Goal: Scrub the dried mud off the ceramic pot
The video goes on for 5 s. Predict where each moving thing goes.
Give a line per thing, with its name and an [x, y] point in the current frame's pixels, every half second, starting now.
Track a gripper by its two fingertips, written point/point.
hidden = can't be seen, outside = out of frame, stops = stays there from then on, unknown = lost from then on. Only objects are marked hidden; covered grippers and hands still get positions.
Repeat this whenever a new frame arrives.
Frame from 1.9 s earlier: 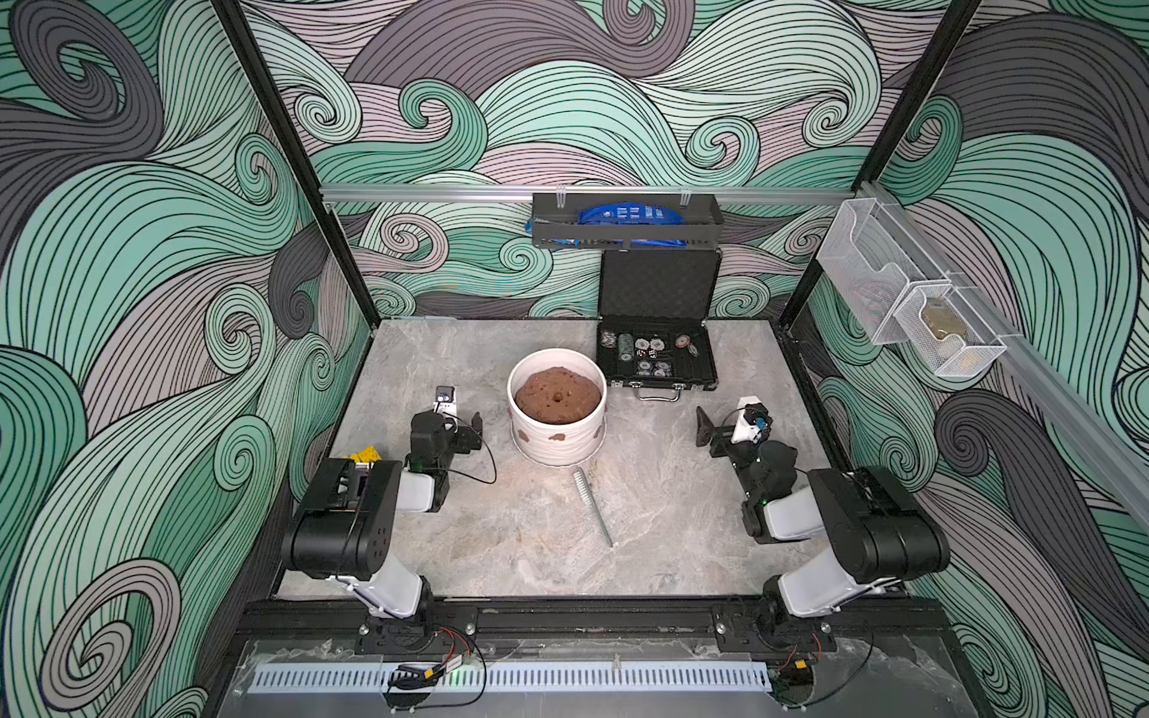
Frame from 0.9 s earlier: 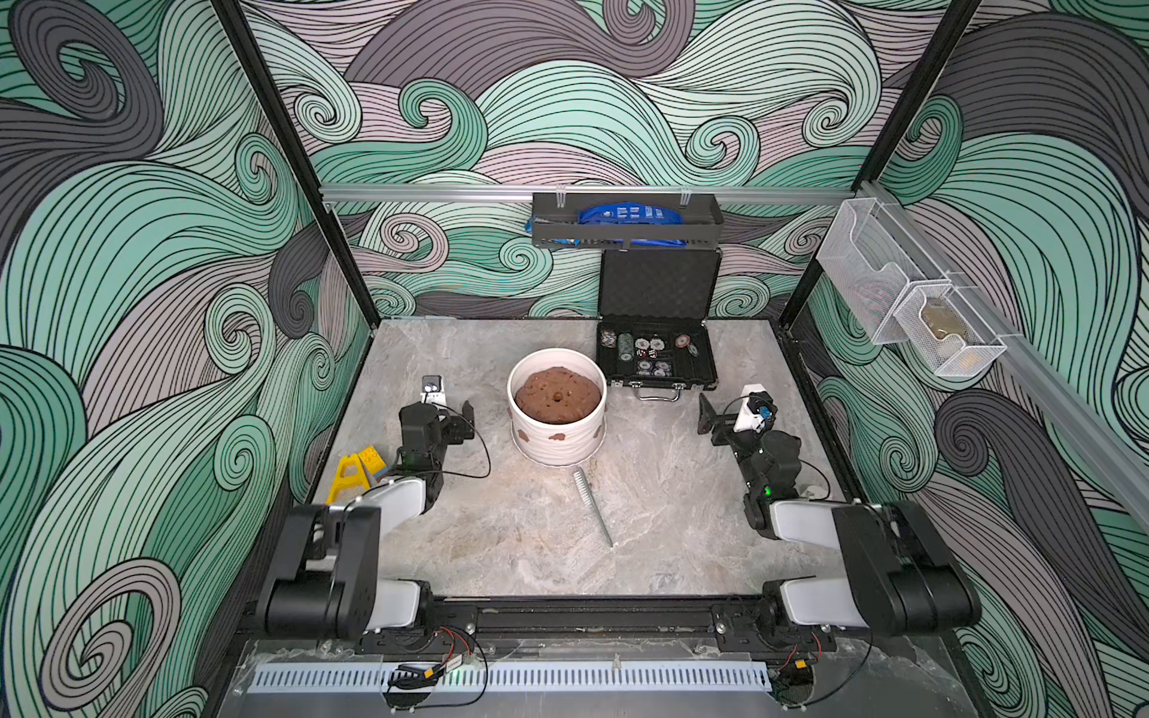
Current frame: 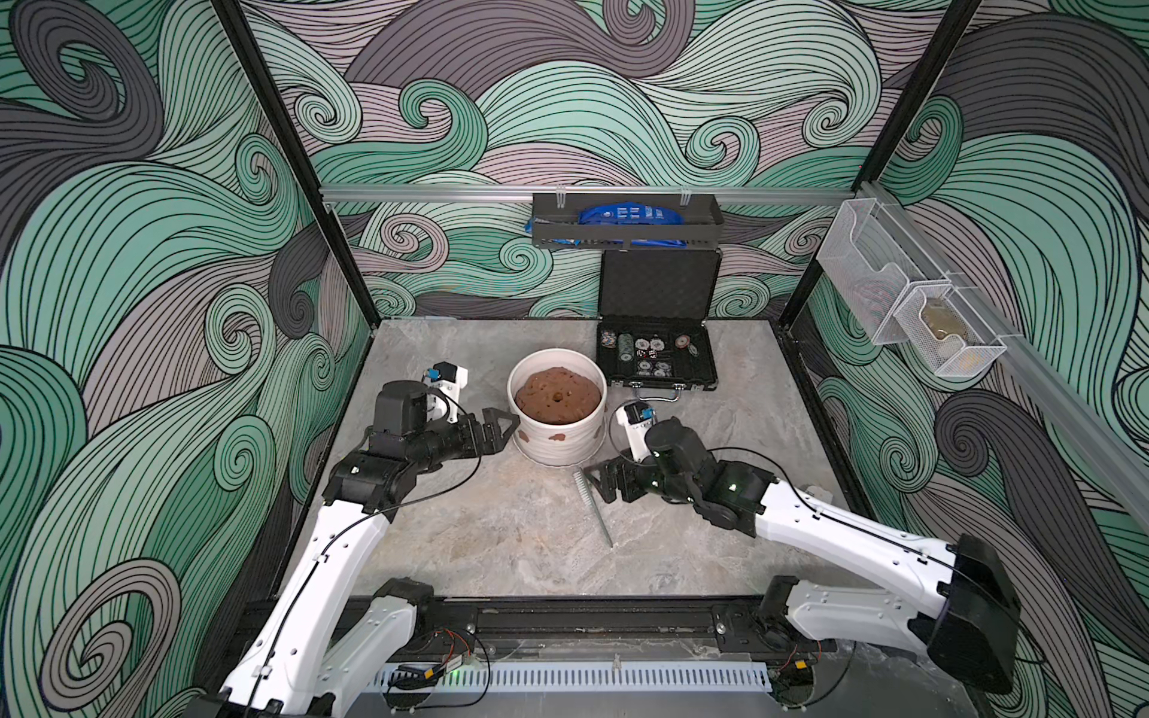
pale green scrub brush: [592, 506] [592, 506] [592, 506] [592, 506] [594, 499] [587, 431] [590, 414] [587, 411] stops
robot's left gripper: [481, 425]/[517, 420] [509, 465]/[546, 461] [512, 481]/[551, 476] [513, 484]/[552, 478] [514, 482]/[552, 473] [541, 434]/[567, 418] [550, 418]/[573, 403] [561, 401]/[586, 394] [568, 401]/[584, 398] [568, 399]/[583, 397] [575, 392]/[589, 391]
robot's right gripper: [586, 471]/[621, 454] [591, 518]/[617, 503] [596, 525]/[613, 512] [603, 516]/[607, 513] [607, 502]/[609, 499] [591, 446]/[593, 443] [594, 429]/[597, 426] [588, 430]/[591, 427] [583, 433]/[586, 430] [582, 433]/[585, 430] [580, 442]/[593, 429]

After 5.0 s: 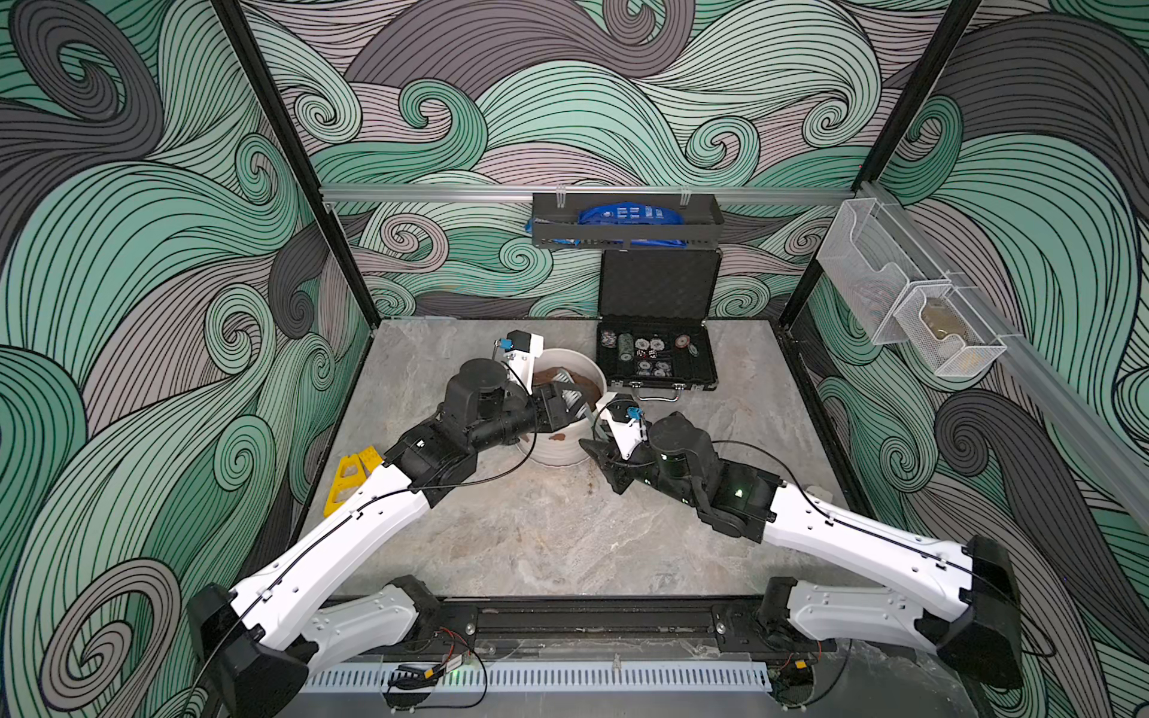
robot's right gripper: [580, 442]/[592, 429] [594, 428]/[609, 406] [595, 444]/[599, 421] [592, 451]/[592, 432] [590, 444]/[590, 434] [589, 444]/[589, 434] [589, 429]/[592, 419] [582, 427]/[588, 417] [583, 425]/[590, 415] [580, 426]/[591, 412] [599, 422]/[608, 402]

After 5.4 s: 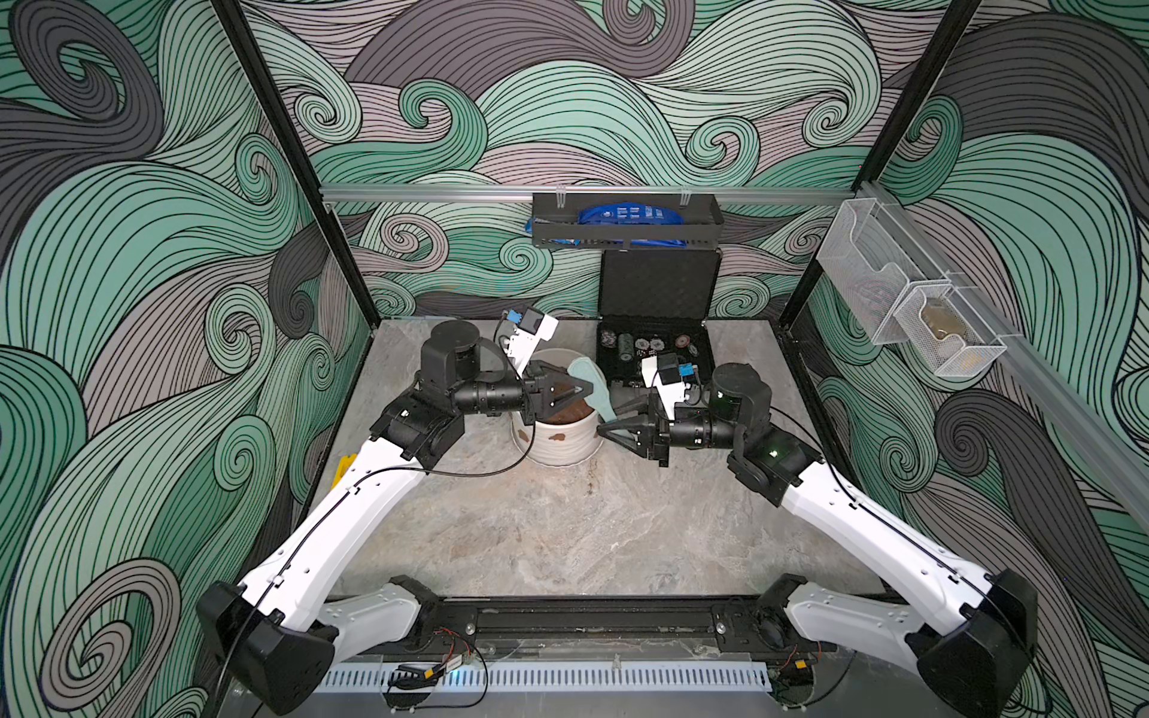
pale green scrub brush: [598, 393] [598, 393] [588, 416] [585, 438] [586, 441] [585, 443] [585, 444] [589, 447] [587, 458] [587, 465] [589, 472]
robot's left gripper: [586, 382]/[590, 387] [567, 376]/[585, 390] [496, 384]/[526, 376] [497, 409]/[525, 400] [503, 414]/[524, 407] [511, 408]/[523, 405] [512, 406]/[523, 403] [518, 396]/[528, 396] [520, 389]/[528, 390] [518, 382]/[530, 385] [502, 389]/[529, 390]
robot's right gripper: [597, 429]/[598, 419] [597, 423]/[597, 421] [594, 449]/[595, 447] [602, 457]/[603, 455] [605, 461]/[606, 459] [604, 463]/[604, 460] [603, 483]/[604, 481] [600, 469]/[601, 466] [605, 475]/[606, 473] [605, 478]/[606, 476] [609, 492]/[610, 489]

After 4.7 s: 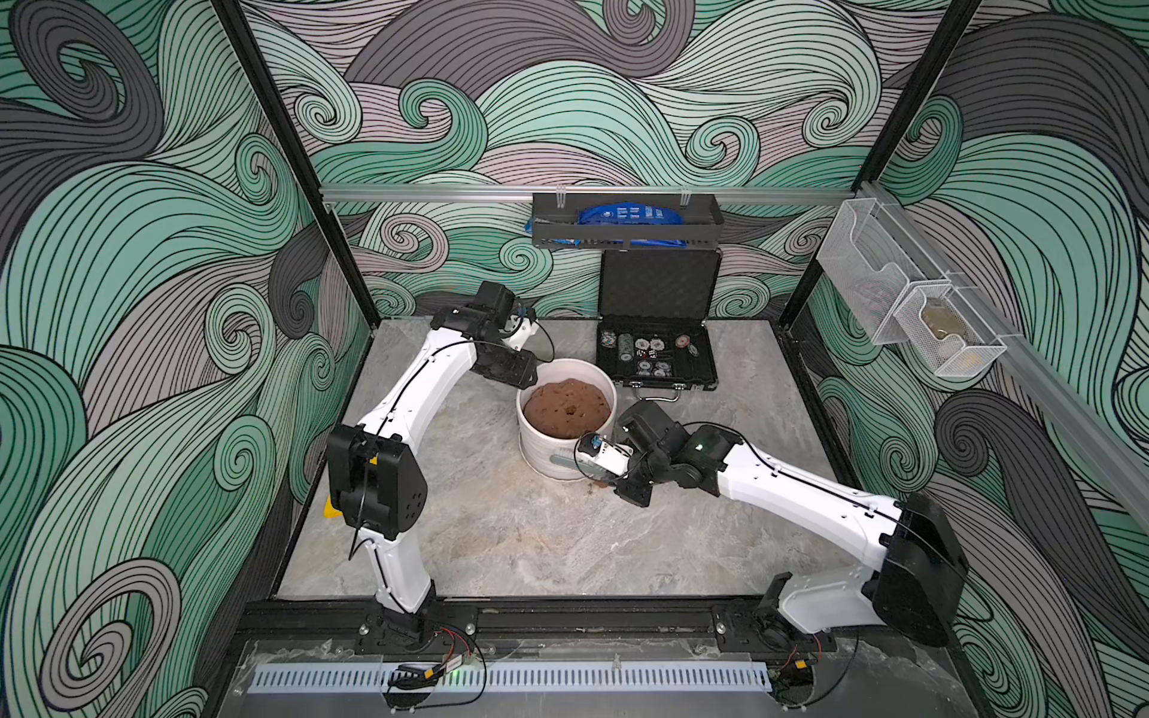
pale green scrub brush: [587, 467] [591, 476] [591, 474] [590, 474] [587, 475] [585, 480] [584, 489] [586, 477] [587, 477] [591, 486] [590, 492]
robot's left gripper: [515, 376]/[535, 382] [504, 404]/[532, 401] [518, 429]/[540, 425] [521, 425]/[531, 423] [521, 420]/[528, 419] [522, 418]/[528, 417] [524, 413]/[530, 413] [525, 409]/[530, 410] stops
robot's right gripper: [605, 482]/[606, 479] [612, 491]/[612, 489] [613, 490]/[614, 487] [612, 491]/[613, 488] [609, 491]/[609, 488] [607, 501]/[608, 498] [605, 505]/[605, 502] [607, 488]/[608, 485] [608, 494]/[609, 491] [617, 505]/[618, 503] [610, 509]/[611, 506]

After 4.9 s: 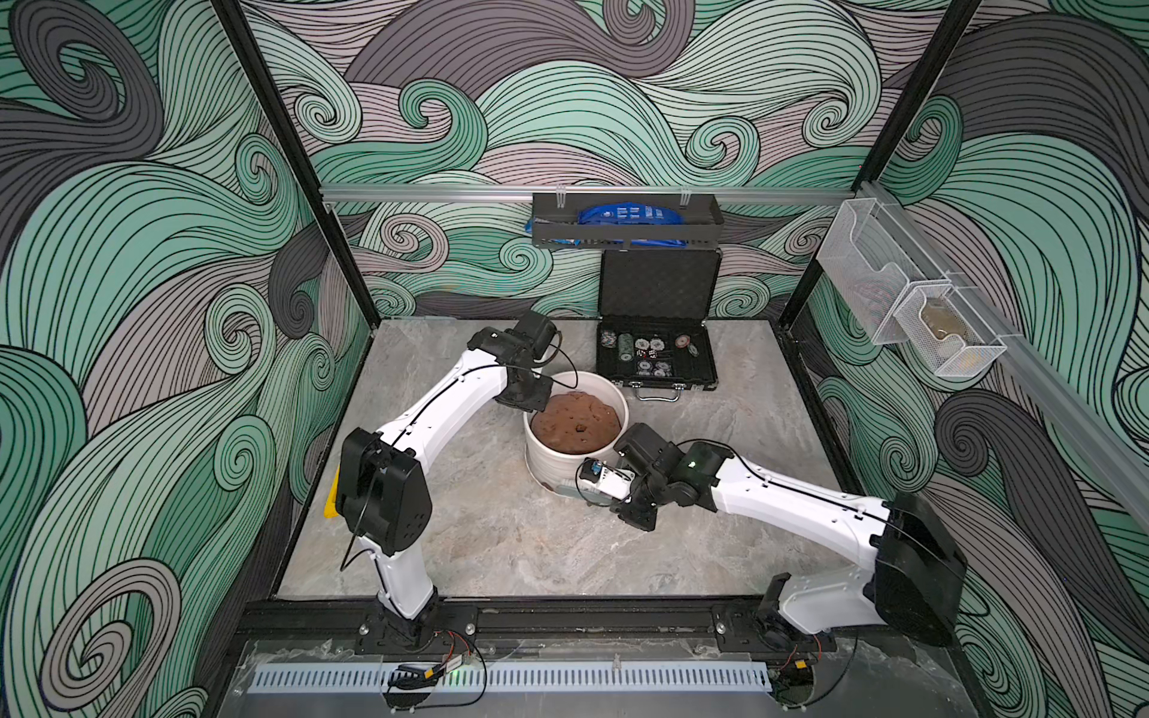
robot's left gripper: [528, 403]/[533, 405] [532, 395]/[537, 398] [529, 395]/[539, 402] [508, 388]/[543, 393] [516, 427]/[545, 423] [522, 432]/[532, 431] [522, 428]/[528, 427] [523, 418]/[529, 418] [525, 414]/[531, 414] [528, 404]/[533, 406] [533, 398]/[538, 401]

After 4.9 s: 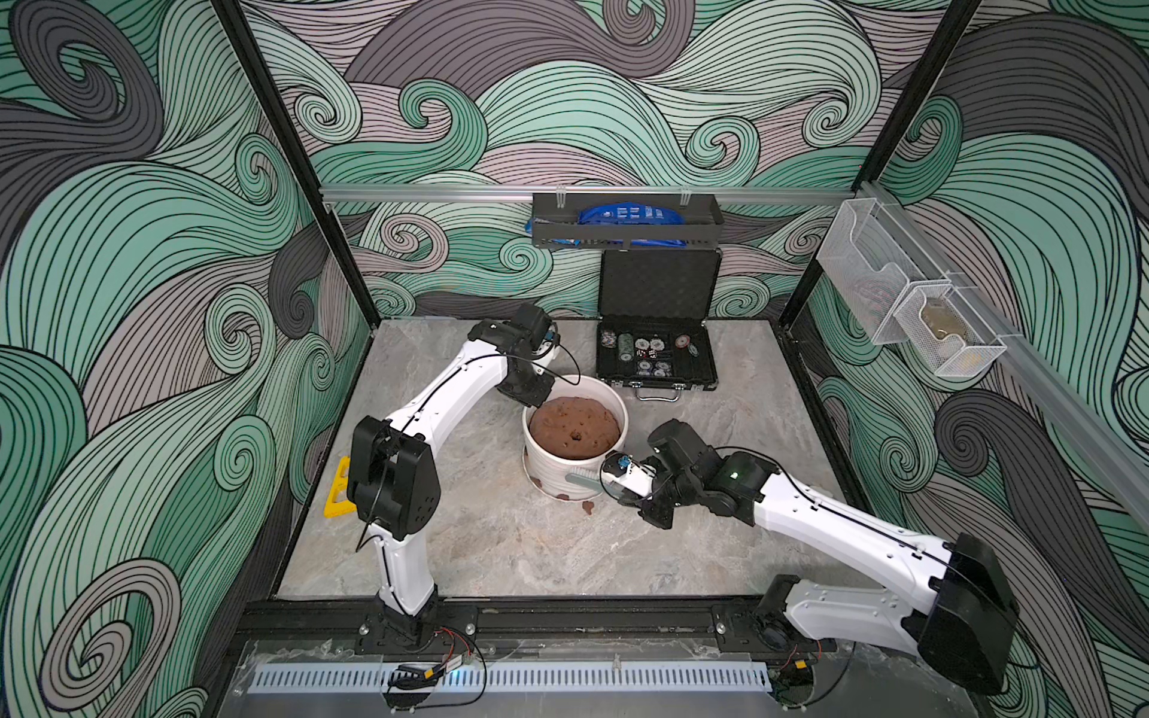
robot's left gripper: [533, 398]/[537, 401] [534, 398]/[538, 400] [535, 395]/[540, 398] [525, 379]/[547, 388] [522, 430]/[548, 429] [525, 438]/[540, 437] [528, 432]/[536, 431] [527, 417]/[533, 417] stops

